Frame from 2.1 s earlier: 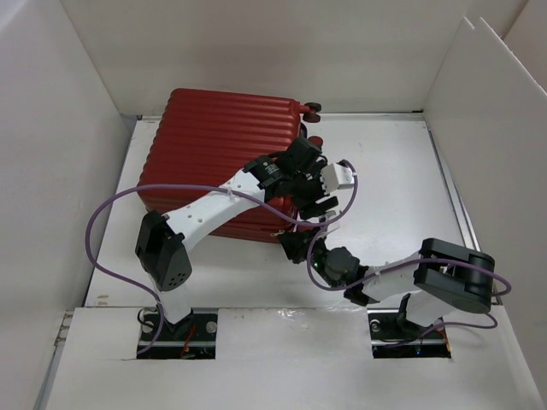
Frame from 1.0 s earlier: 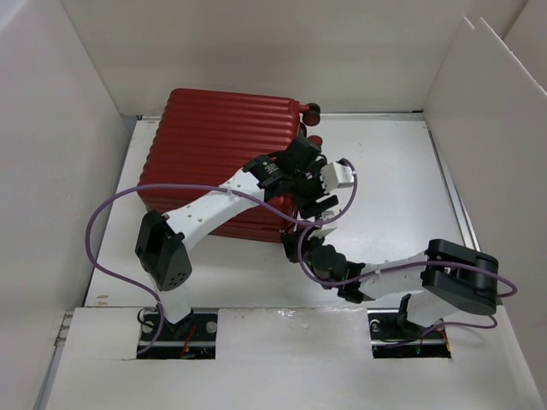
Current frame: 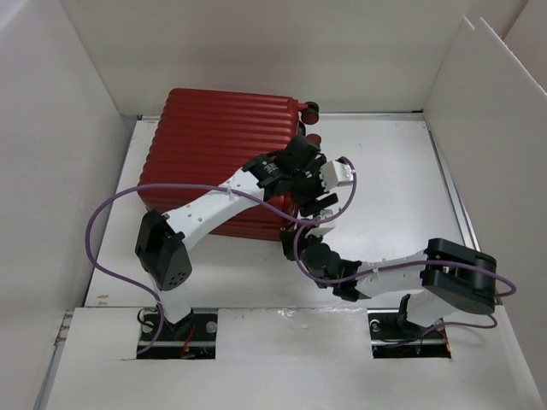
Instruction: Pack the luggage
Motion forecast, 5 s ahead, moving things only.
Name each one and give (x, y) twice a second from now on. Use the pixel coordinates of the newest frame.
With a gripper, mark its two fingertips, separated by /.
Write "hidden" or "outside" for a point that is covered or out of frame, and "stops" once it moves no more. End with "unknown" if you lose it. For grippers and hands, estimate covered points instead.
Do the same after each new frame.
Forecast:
red ribbed suitcase: (224, 163) (223, 162) (222, 162) (220, 161) (216, 160) (211, 162) (208, 165) stops
robot's left gripper: (315, 188)/(321, 209) (315, 186)/(320, 206) (314, 186)/(320, 206) (312, 180)/(319, 201) (307, 182)/(312, 203) (294, 192)/(297, 214) (284, 205)/(282, 227) (279, 210)/(277, 231) stops
robot's right gripper: (281, 232)/(284, 232) (281, 231)/(281, 231) (291, 229)/(291, 229) (294, 221)/(294, 221) (294, 213)/(294, 213) (298, 197)/(298, 197) (283, 224)/(291, 216) (264, 227)/(269, 216) (264, 226)/(264, 226) (265, 223)/(265, 223) (286, 185)/(286, 185)

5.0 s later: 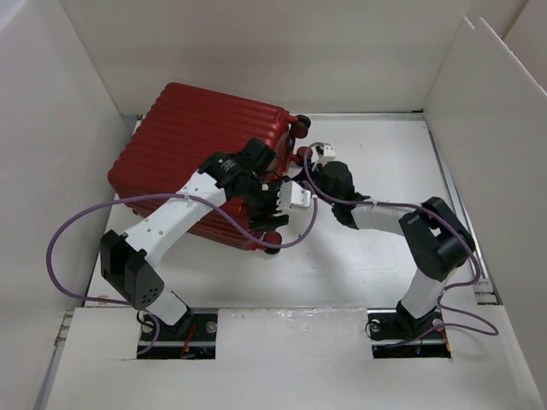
red ribbed suitcase: (206, 165) (207, 166) (207, 166) (203, 161) (203, 162) (203, 171) (218, 168) (226, 167) stops
robot's left gripper: (276, 209)/(274, 230) (275, 210)/(272, 232) (272, 212)/(271, 235) (254, 176)/(267, 192) (111, 174)/(118, 172) (114, 222)/(132, 213) (137, 191)/(156, 189) (139, 118)/(165, 141) (283, 193)/(265, 224) (310, 200)/(285, 221) (309, 197)/(296, 211)
robot's right gripper: (288, 182)/(288, 182) (300, 155)/(300, 155) (319, 132)/(319, 132) (284, 119)/(289, 118) (275, 124)/(280, 123) (283, 143)/(286, 141) (299, 187)/(303, 185) (305, 223)/(317, 217) (309, 242)/(321, 238) (308, 249)/(320, 244) (302, 234)/(307, 232)

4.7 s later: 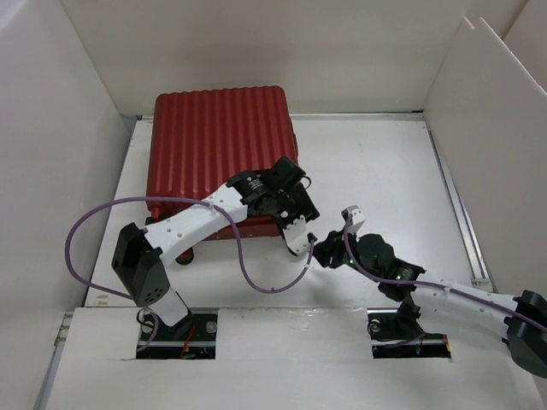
robot's left gripper: (308, 202)/(294, 212) (315, 187)/(303, 205) (318, 184)/(309, 205) (318, 184)/(309, 205) (317, 183)/(309, 204) (316, 183)/(307, 204) (315, 185)/(306, 207) (313, 188)/(304, 210) (304, 200)/(294, 222) (262, 165)/(274, 205) (153, 185)/(189, 203)
robot's right gripper: (308, 248)/(315, 244) (293, 233)/(300, 229) (289, 214)/(298, 211) (290, 213)/(291, 213) (286, 210)/(287, 210) (296, 207)/(296, 207) (302, 205)/(302, 205) (312, 190)/(312, 190) (299, 162)/(299, 162) (293, 161)/(293, 161) (293, 162)/(293, 162)

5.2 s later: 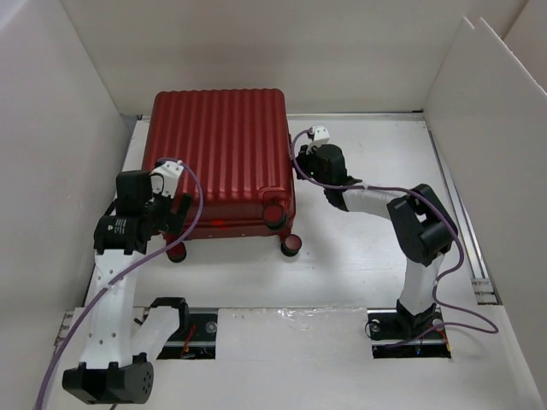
red ribbed suitcase: (220, 165) (219, 164) (225, 151) (221, 149) (209, 149) (206, 149) (206, 149) (206, 149) (206, 149) (205, 151) (209, 157)
robot's left gripper: (143, 207)/(178, 219) (132, 214)/(160, 222) (133, 162)/(163, 177) (200, 189)/(215, 223) (186, 205)/(208, 232) (191, 213)/(202, 222) (189, 212)/(201, 222) (189, 211)/(200, 222) (167, 188)/(200, 208) (134, 195)/(143, 194) (128, 200)/(145, 197)
robot's right gripper: (292, 162)/(292, 162) (290, 163)/(290, 163) (286, 170)/(286, 170) (278, 176)/(278, 176) (254, 196)/(254, 196) (254, 196)/(254, 196) (297, 159)/(297, 159) (301, 132)/(301, 132) (291, 131)/(291, 131) (292, 133)/(292, 133) (293, 155)/(293, 155)

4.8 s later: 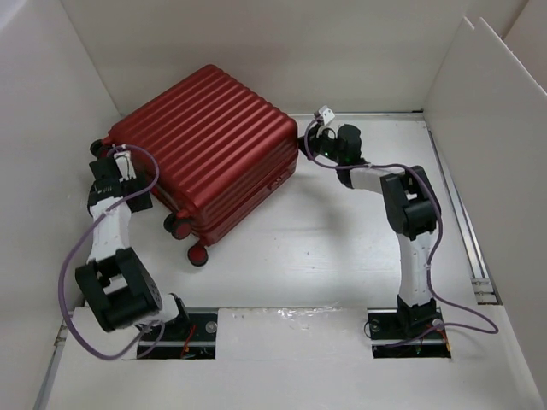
red ribbed suitcase: (204, 155) (219, 164) (239, 186) (244, 186) (244, 186) (244, 186) (244, 186) (244, 186) (245, 185) (247, 183) (247, 182)
robot's left gripper: (130, 207)/(147, 204) (125, 187)/(143, 189) (145, 122)/(169, 134) (228, 168)/(242, 206) (257, 197)/(262, 236) (257, 188)/(266, 226) (256, 188)/(266, 225) (255, 187)/(265, 225) (254, 187)/(264, 224) (252, 177)/(263, 214) (274, 215)/(273, 256)
robot's right gripper: (291, 143)/(291, 143) (291, 202)/(291, 202) (267, 271)/(267, 271) (266, 271)/(266, 271) (287, 255)/(287, 255) (274, 274)/(285, 261) (267, 278)/(276, 266) (267, 268)/(268, 267) (283, 255)/(283, 255) (295, 245)/(295, 245) (301, 240)/(301, 240)

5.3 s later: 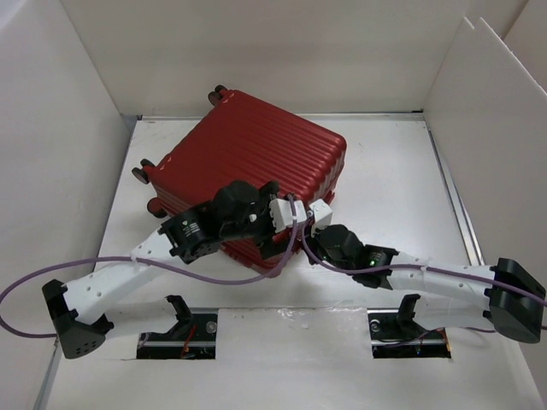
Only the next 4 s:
red ribbed suitcase: (248, 181) (248, 181) (248, 181) (248, 181) (248, 181) (248, 181) (248, 181) (246, 179) (229, 172)
robot's left gripper: (280, 206)/(291, 243) (281, 199)/(297, 232) (284, 199)/(300, 228) (283, 199)/(300, 228) (327, 190)/(336, 220) (322, 221)/(334, 244) (319, 212)/(335, 233) (322, 212)/(324, 215) (275, 244)/(276, 248)
robot's right gripper: (300, 240)/(300, 240) (302, 238)/(302, 238) (324, 215)/(324, 215) (348, 169)/(348, 169) (346, 168)/(346, 168) (346, 168)/(346, 168) (346, 168)/(346, 168) (347, 166)/(347, 166) (327, 198)/(327, 198)

